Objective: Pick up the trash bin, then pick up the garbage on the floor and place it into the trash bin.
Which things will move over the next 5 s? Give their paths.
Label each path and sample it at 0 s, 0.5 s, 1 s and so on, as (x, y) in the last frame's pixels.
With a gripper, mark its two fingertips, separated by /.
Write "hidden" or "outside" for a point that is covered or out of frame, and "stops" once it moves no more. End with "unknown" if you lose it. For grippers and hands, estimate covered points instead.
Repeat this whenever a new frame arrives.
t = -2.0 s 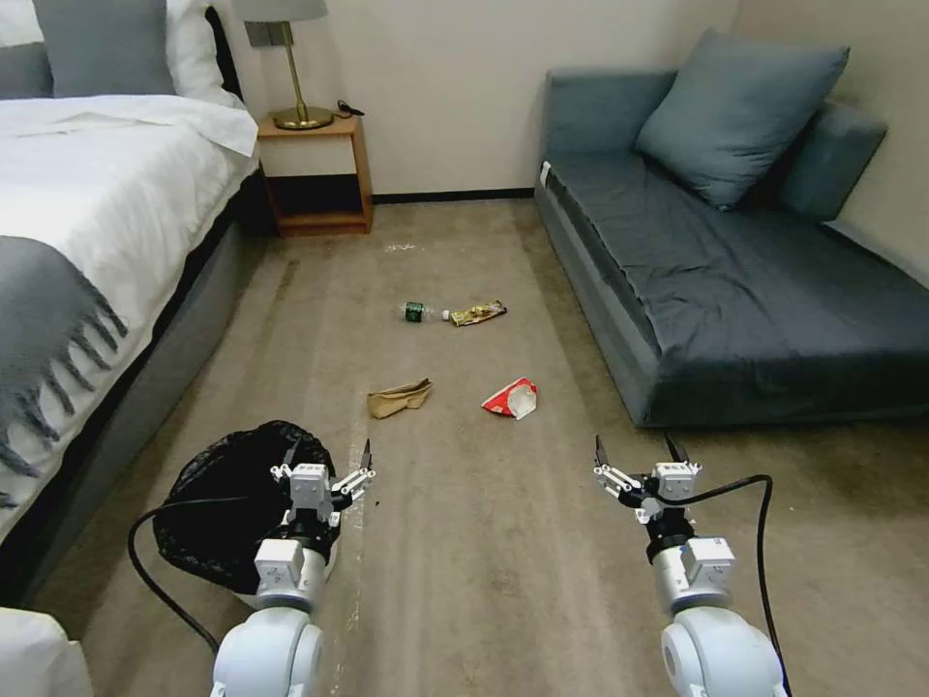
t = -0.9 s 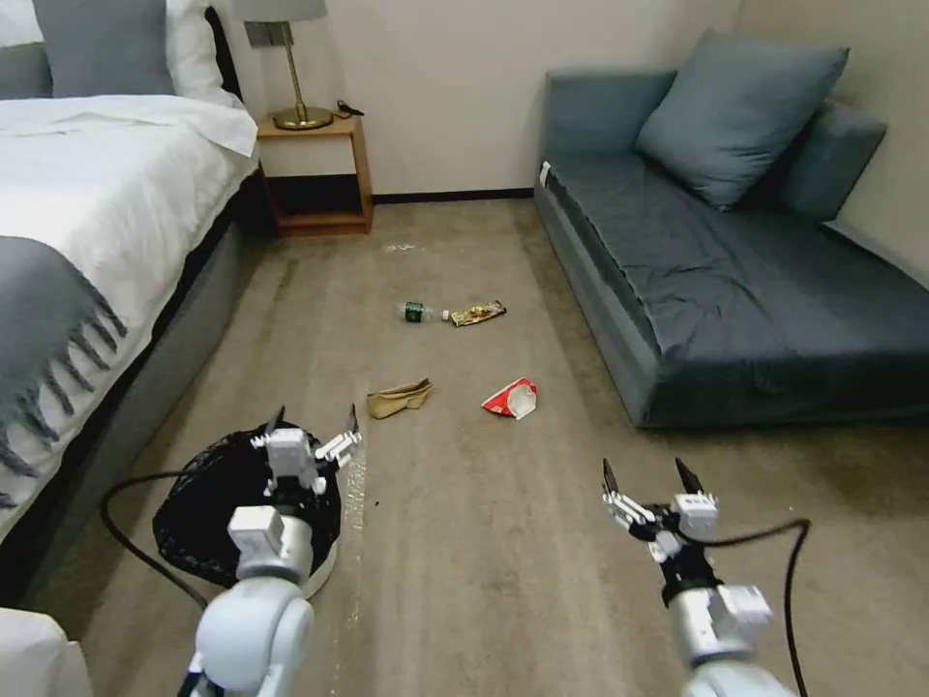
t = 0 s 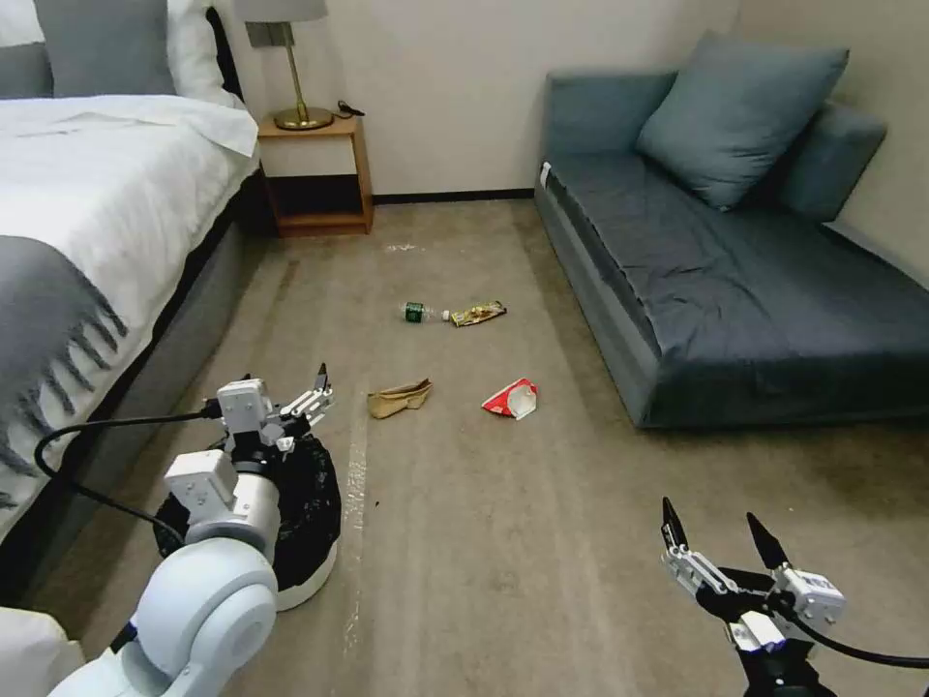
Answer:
white trash bin with black liner: (250, 514) (250, 514) (250, 514) (250, 514) (250, 514) (253, 512) (265, 508) (238, 484) (216, 449) stops
robot's left gripper: (249, 381)/(322, 370) (177, 415)/(250, 399) (119, 472)/(198, 455) (119, 519)/(195, 497) (166, 529)/(232, 507) (167, 529)/(221, 509) (190, 508)/(208, 503) (165, 463)/(167, 463) (138, 440)/(141, 440) stops
robot's right gripper: (750, 519)/(667, 503) (745, 514)/(664, 500) (731, 500)/(652, 489) (717, 502)/(641, 494) (716, 510)/(641, 504) (721, 516)/(646, 509) (720, 520)/(644, 511) (716, 519)/(643, 506) (696, 515)/(628, 504) (684, 517)/(616, 513) (683, 521)/(616, 520)

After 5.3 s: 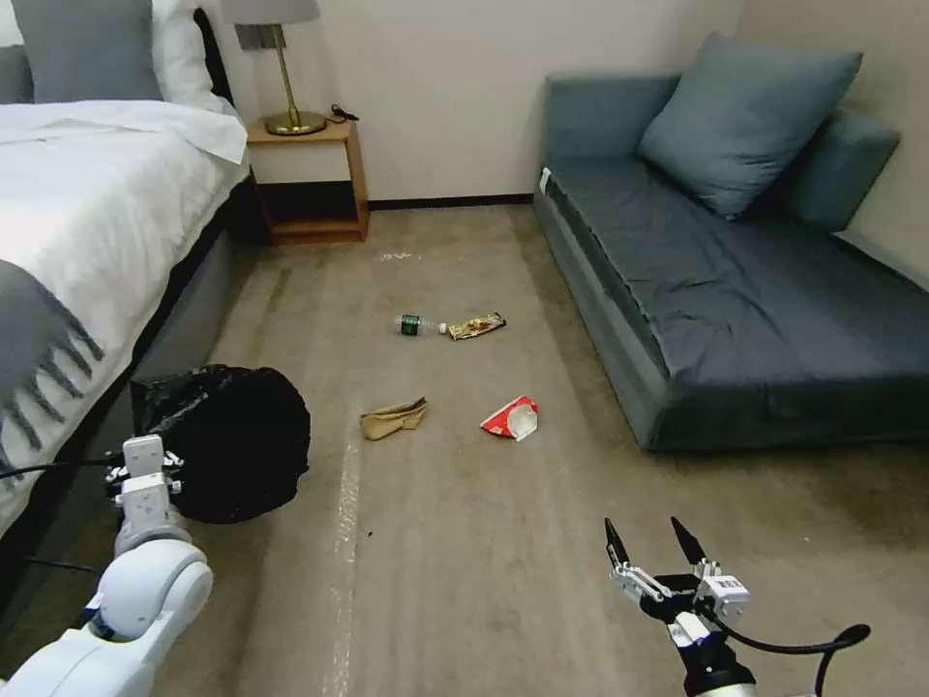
white trash bin with black liner: (222, 443) (227, 444) (235, 444) (234, 449) (233, 453) (232, 458) (238, 460) (250, 459) (256, 465) (260, 481) (259, 489)
crumpled brown paper bag: (393, 420) (391, 440) (388, 466) (382, 503) (377, 542) (373, 566) stops
red and white paper packaging: (512, 418) (516, 439) (518, 465) (523, 502) (527, 540) (530, 565) stops
clear plastic bottle with green label: (418, 325) (418, 339) (415, 354) (413, 376) (411, 399) (409, 414) stops
yellow snack wrapper: (476, 327) (478, 339) (478, 354) (478, 376) (480, 398) (482, 412) stops
robot's left gripper: (146, 438)/(148, 438) (152, 442)/(154, 442) (162, 442)/(165, 442) (160, 445)/(163, 445) (163, 452)/(165, 451) (159, 460)/(162, 459) (161, 452)/(164, 451) (179, 455)/(181, 455) (183, 462)/(186, 461) (187, 480)/(190, 479) (187, 488)/(190, 487)
robot's right gripper: (674, 523)/(609, 524) (660, 521)/(598, 527) (650, 508)/(593, 520) (625, 500)/(572, 517) (612, 476)/(564, 499) (595, 463)/(550, 496) (534, 429)/(500, 468) (438, 463)/(418, 511) (373, 522)/(359, 575) (386, 526)/(373, 577) (391, 551)/(386, 576)

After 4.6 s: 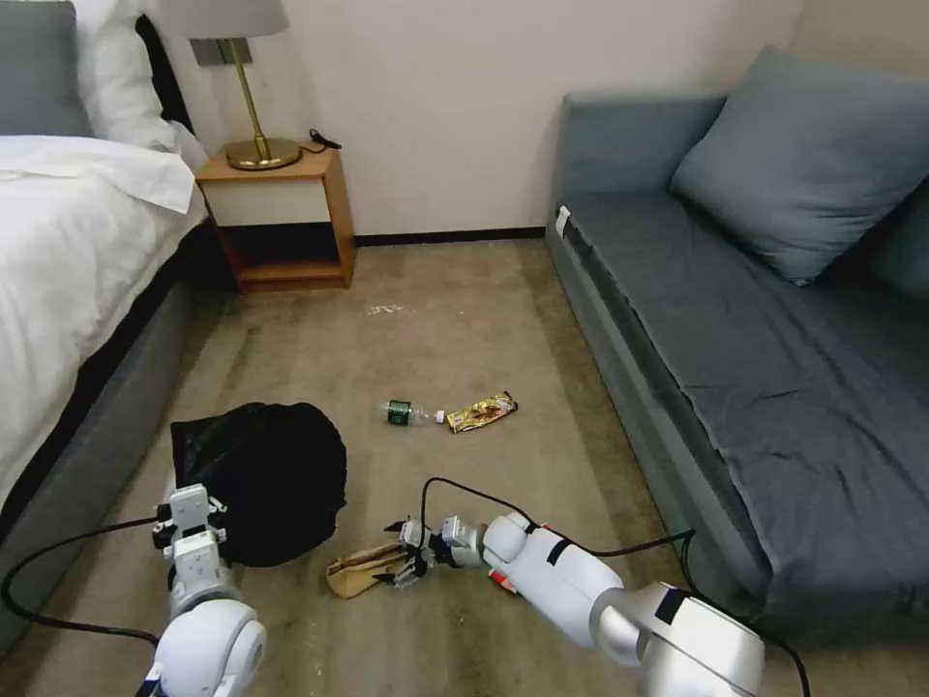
crumpled brown paper bag: (372, 568) (373, 562) (380, 520) (363, 428) (278, 443) (307, 467) (304, 470) (290, 494) (277, 518) stops
robot's right gripper: (387, 529)/(376, 576) (389, 553)/(385, 570) (398, 525)/(398, 525) (401, 433)/(401, 433) (285, 471)/(285, 471) (331, 472)/(330, 474) (332, 453)/(310, 481) (400, 460)/(373, 512) (528, 524)/(528, 578) (546, 527)/(544, 578) (537, 545)/(536, 580)

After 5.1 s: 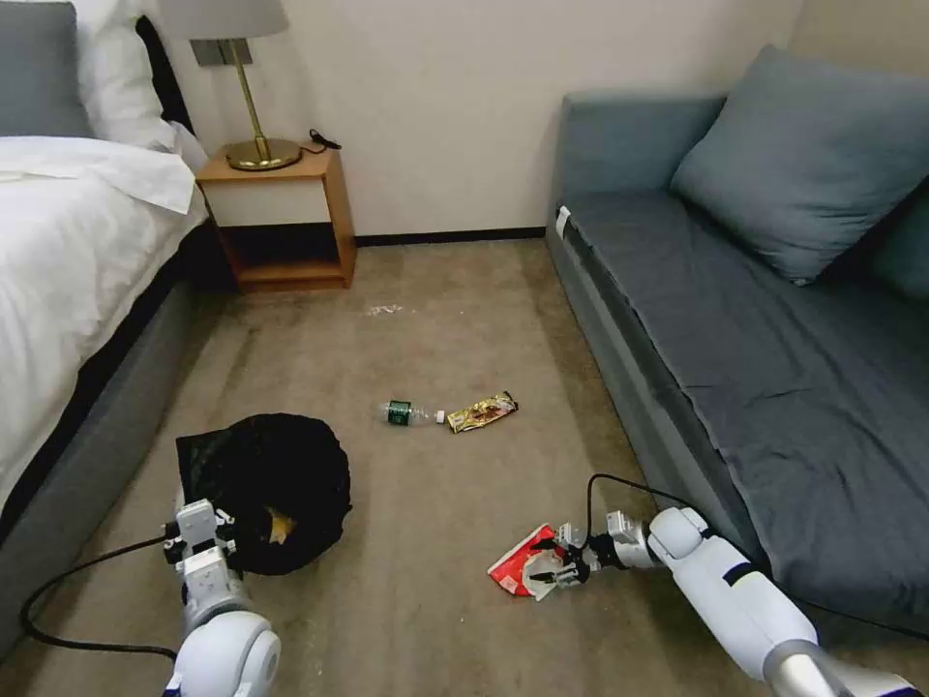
white trash bin with black liner: (266, 492) (266, 498) (272, 499) (276, 489) (277, 486) (273, 485) (256, 483) (248, 485) (241, 490) (235, 494) (236, 496)
crumpled brown paper bag: (276, 526) (276, 530) (284, 531) (290, 523) (287, 520) (286, 517) (273, 511) (265, 512) (259, 515) (253, 518) (254, 521)
red and white paper packaging: (528, 563) (536, 559) (456, 467) (311, 441) (293, 468) (298, 466) (281, 475) (271, 478) (264, 481) stops
robot's left gripper: (195, 494)/(197, 494) (195, 499)/(197, 498) (201, 499)/(203, 498) (206, 489)/(208, 489) (204, 488)/(206, 487) (199, 487)/(201, 485) (180, 486)/(183, 485) (171, 486)/(173, 485) (160, 487)/(163, 486) (157, 500)/(160, 499) (161, 504)/(164, 503)
robot's right gripper: (536, 548)/(535, 578) (537, 558)/(537, 560) (460, 447)/(460, 447) (320, 441)/(320, 441) (293, 475)/(293, 475) (313, 472)/(294, 496) (338, 448)/(301, 498) (443, 390)/(409, 422) (506, 373)/(465, 392) (547, 387)/(504, 401) (533, 395)/(491, 411)

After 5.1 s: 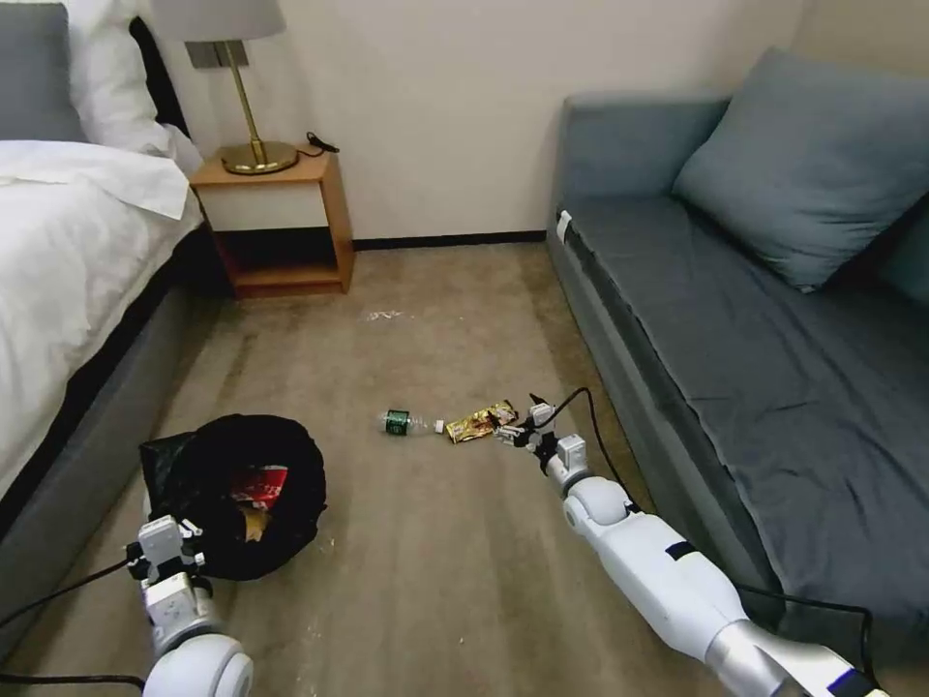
crumpled brown paper bag: (254, 521) (254, 516) (255, 517) (253, 520) (254, 522) (257, 524) (242, 522) (234, 523) (238, 531) stops
red and white paper packaging: (260, 486) (260, 482) (261, 482) (259, 486) (260, 488) (263, 489) (248, 488) (240, 489) (245, 496) stops
clear plastic bottle with green label: (408, 424) (406, 436) (405, 452) (405, 469) (404, 489) (402, 511) (401, 517) (401, 516) (400, 519) (394, 529) (391, 536)
yellow snack wrapper: (482, 423) (482, 434) (482, 452) (484, 467) (486, 486) (488, 507) stops
robot's right gripper: (531, 395)/(489, 412) (522, 396)/(481, 414) (517, 395)/(476, 414) (512, 395)/(471, 414) (510, 395)/(469, 415) (502, 400)/(462, 423) (435, 415)/(401, 445) (393, 475)/(365, 514) (409, 490)/(383, 529) (406, 509)/(387, 542) (395, 529)/(387, 543)

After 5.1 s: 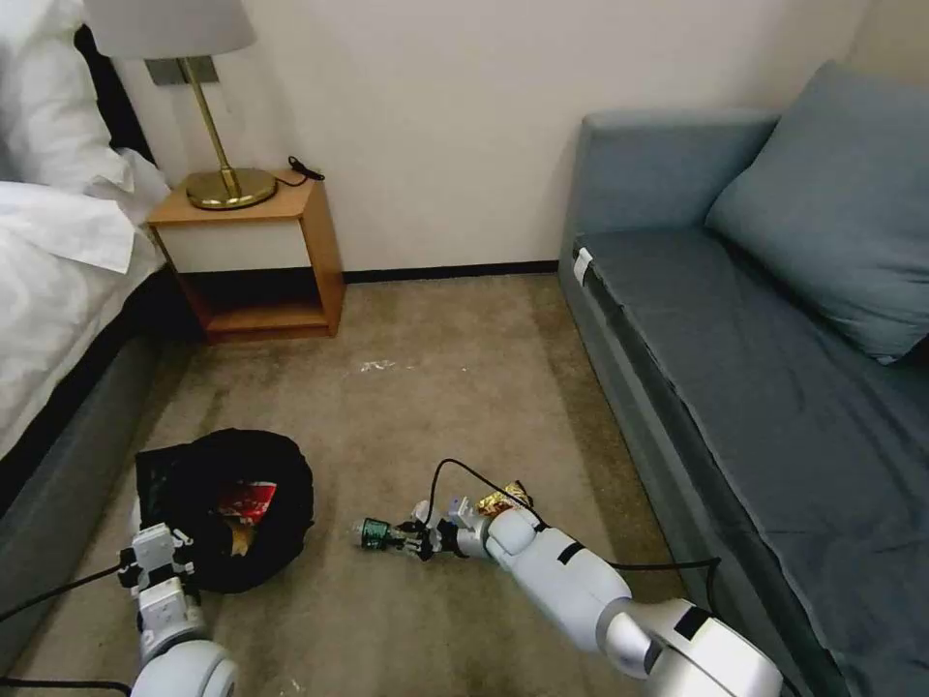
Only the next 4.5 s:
white trash bin with black liner: (225, 510) (237, 500) (257, 484) (258, 482) (261, 486) (247, 486) (245, 491) (250, 501) stops
crumpled brown paper bag: (239, 536) (251, 526) (274, 511) (279, 513) (276, 516) (264, 514) (263, 518) (266, 529) stops
red and white paper packaging: (247, 501) (258, 491) (282, 476) (287, 473) (287, 482) (273, 481) (270, 485) (274, 495) stops
clear plastic bottle with green label: (390, 537) (373, 459) (292, 420) (264, 469) (283, 488) (277, 473) (274, 478) (279, 488) stops
robot's left gripper: (151, 512)/(154, 511) (164, 499)/(166, 498) (182, 486)/(184, 485) (183, 488)/(186, 487) (186, 488)/(188, 487) (169, 491)/(172, 490) (169, 495)/(171, 494) (173, 503)/(176, 502) (168, 505)/(170, 504) (166, 508)/(169, 507)
robot's right gripper: (397, 529)/(391, 541) (376, 447)/(369, 453) (301, 427)/(293, 433) (289, 476)/(282, 484) (331, 459)/(310, 480) (390, 440)/(358, 482) (487, 472)/(460, 505) (519, 488)/(494, 519) (515, 501)/(494, 527) (508, 514)/(502, 522)

